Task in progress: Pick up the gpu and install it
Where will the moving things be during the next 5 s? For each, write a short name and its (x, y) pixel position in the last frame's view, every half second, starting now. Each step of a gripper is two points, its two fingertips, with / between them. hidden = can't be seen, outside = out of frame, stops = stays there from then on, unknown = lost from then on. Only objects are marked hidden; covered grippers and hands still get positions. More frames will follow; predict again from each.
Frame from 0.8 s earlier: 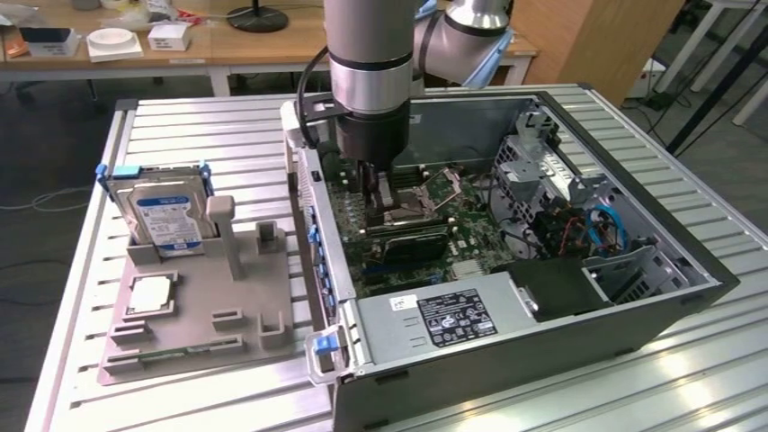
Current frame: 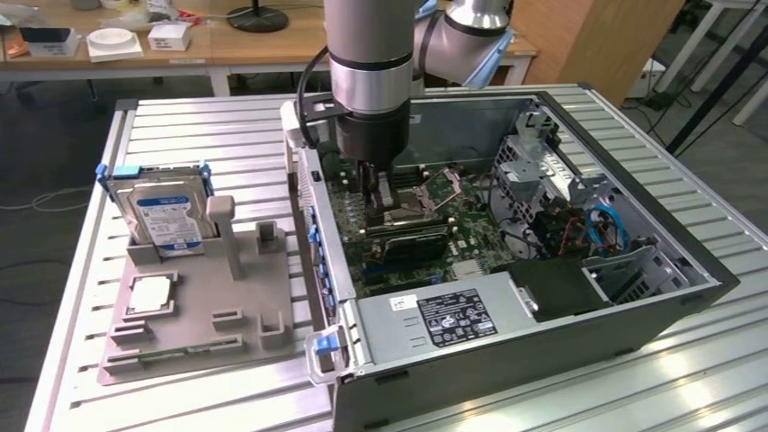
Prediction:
metal CPU socket cover: (384, 197) (381, 197) (377, 197) (374, 198) (371, 198) stops
gripper: (374, 223)/(375, 223) (374, 223)/(374, 223) (370, 223)/(370, 223) (362, 222)/(362, 223) (354, 222)/(355, 222) (351, 222)/(351, 223) (351, 225)/(351, 225) (344, 225)/(344, 226) (340, 226)/(340, 226) (342, 227)/(342, 228) (347, 227)/(347, 228)

